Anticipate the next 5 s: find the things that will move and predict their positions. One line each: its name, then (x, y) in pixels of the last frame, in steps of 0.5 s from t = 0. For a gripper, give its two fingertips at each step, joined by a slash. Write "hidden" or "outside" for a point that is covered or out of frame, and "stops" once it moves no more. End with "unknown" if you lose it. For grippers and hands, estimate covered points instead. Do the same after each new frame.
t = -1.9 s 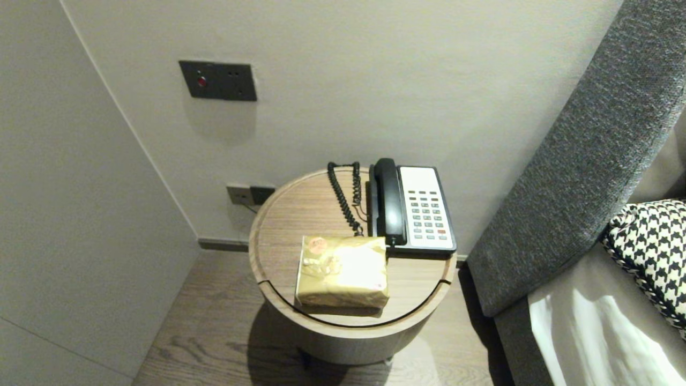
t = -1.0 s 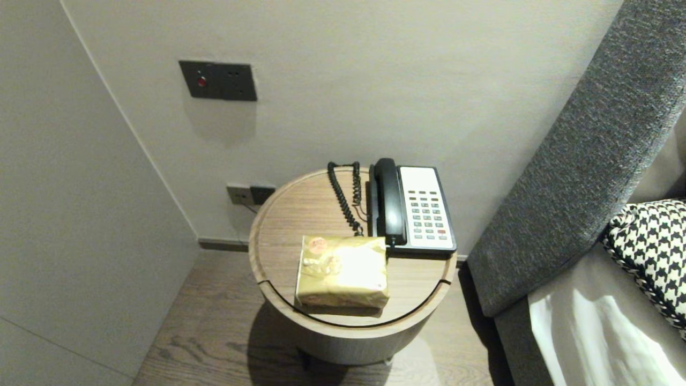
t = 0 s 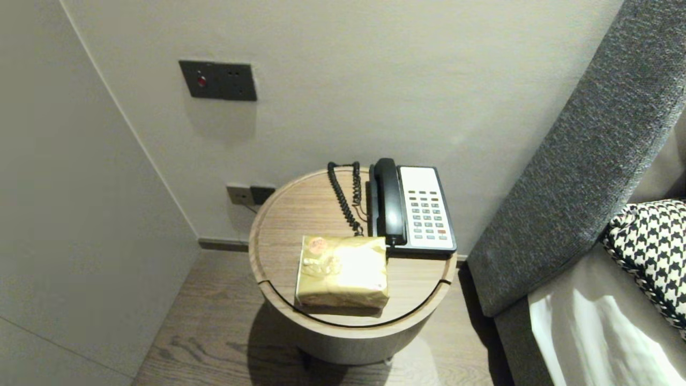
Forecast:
curved wooden drawer: (352, 320) (352, 320) (352, 320) (352, 320) (352, 320) (352, 320) (353, 322) (353, 330) (354, 343) (355, 351) (355, 352)
robot's right gripper: outside outside (544, 231)/(546, 232) (473, 282)/(474, 282) (441, 284)/(443, 285) (430, 293)/(432, 294) (433, 306)/(435, 307) (438, 318)/(440, 318) (446, 344)/(448, 344) (464, 375)/(466, 375) (467, 359)/(469, 359)

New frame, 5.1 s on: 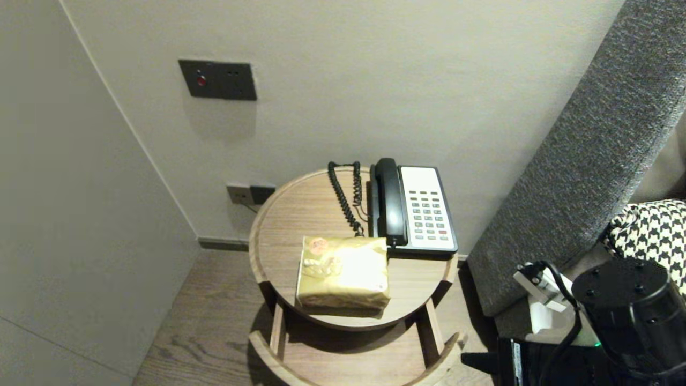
curved wooden drawer: (355, 352) (355, 352) (355, 354) (356, 363) (357, 367) stops
robot's right gripper: (464, 355)/(465, 355) (436, 348)/(438, 348) (423, 363)/(425, 363) (420, 385)/(422, 385) outside outside outside (436, 366)/(438, 365) (453, 339)/(455, 338) (467, 346)/(469, 345) (480, 321)/(481, 319)

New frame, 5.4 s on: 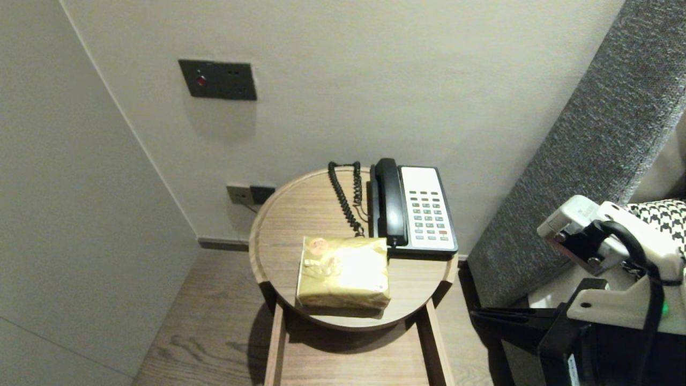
robot's right gripper: (471, 308)/(473, 306) (451, 271)/(452, 269) (413, 264)/(430, 235) (390, 254)/(408, 207) (341, 243)/(353, 188) (329, 267)/(335, 210) (328, 276)/(334, 221) (339, 275)/(345, 223) (344, 288)/(349, 234) (345, 292)/(350, 237) (346, 287)/(349, 231)

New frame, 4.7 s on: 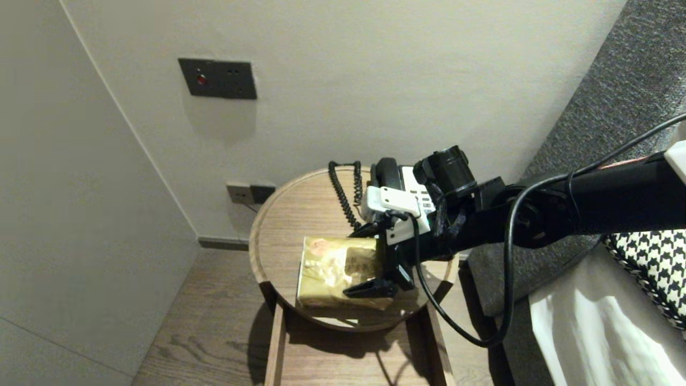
gold tissue pack: (343, 272) (343, 272) (343, 272) (343, 272) (343, 271) (345, 268) (354, 257) (372, 248) (386, 244) (411, 258) (441, 279)
robot's right gripper: (346, 292)/(350, 237) (347, 288)/(350, 231) (350, 296)/(351, 236) (351, 298)/(352, 239) (356, 301)/(356, 242) (354, 287)/(354, 247) (363, 272)/(366, 237) (381, 265)/(387, 229) (393, 262)/(404, 226) (411, 249)/(429, 221) (460, 251)/(481, 231)

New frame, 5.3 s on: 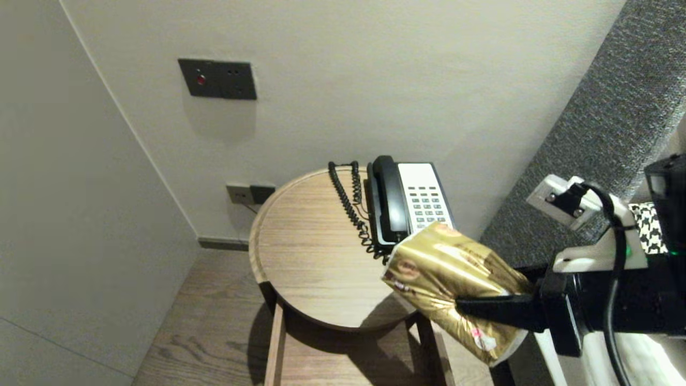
gold tissue pack: (461, 293) (433, 327) (405, 362) (383, 376) (368, 382) (360, 383) (352, 380) (344, 375) (337, 371) stops
robot's right gripper: (457, 296)/(476, 273) (435, 368)/(449, 330) outside/(425, 362) outside/(405, 372) outside/(391, 381) outside/(384, 379) outside/(376, 378) outside/(371, 368) outside/(362, 355) outside/(360, 359) outside/(365, 366)

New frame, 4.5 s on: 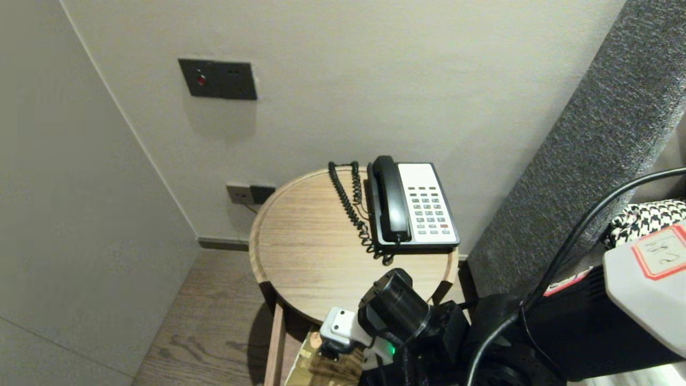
gold tissue pack: (333, 373) (336, 373) (347, 374) (347, 374) (347, 374) (347, 374) (347, 374) (347, 374) (347, 374) (347, 374) (344, 369)
robot's right gripper: outside/(360, 359) outside/(365, 366) outside/(371, 360) outside/(377, 348) outside/(398, 347) outside/(446, 338) (508, 384)/(510, 381) outside outside outside outside

